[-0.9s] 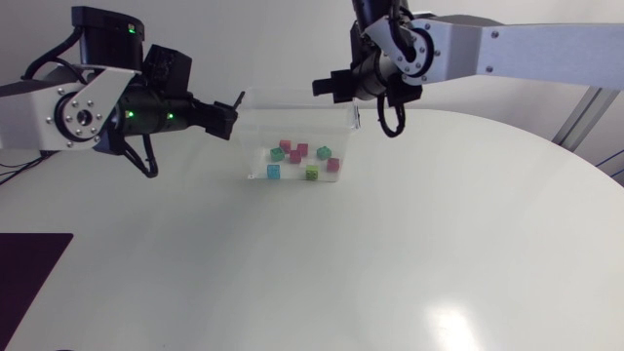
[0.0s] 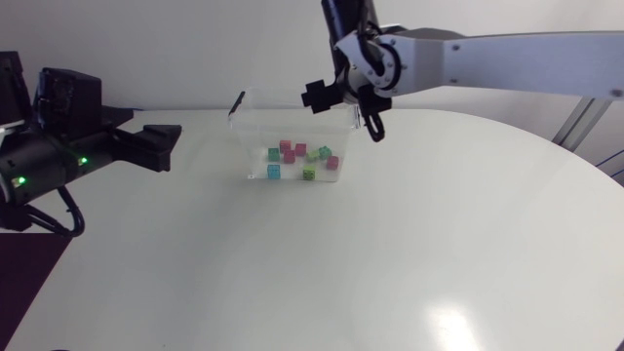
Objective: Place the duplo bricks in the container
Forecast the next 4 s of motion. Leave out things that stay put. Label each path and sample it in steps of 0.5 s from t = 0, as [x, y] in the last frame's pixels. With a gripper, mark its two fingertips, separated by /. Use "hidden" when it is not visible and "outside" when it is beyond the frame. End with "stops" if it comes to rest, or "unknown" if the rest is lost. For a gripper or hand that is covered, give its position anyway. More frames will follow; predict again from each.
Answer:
robot's left gripper: [138, 121]/[187, 138] [101, 121]/[159, 139] [72, 126]/[136, 144] [66, 148]/[131, 170] [38, 164]/[107, 186] [14, 170]/[88, 188] [19, 175]/[94, 192] [50, 193]/[116, 206] [76, 214]/[133, 219]
robot's right gripper: [328, 98]/[369, 87] [392, 90]/[447, 78] [450, 90]/[518, 78] [481, 109]/[554, 94] [536, 142]/[611, 129] [595, 150]/outside [615, 168]/outside [550, 189]/[622, 188] [500, 211]/[559, 210]

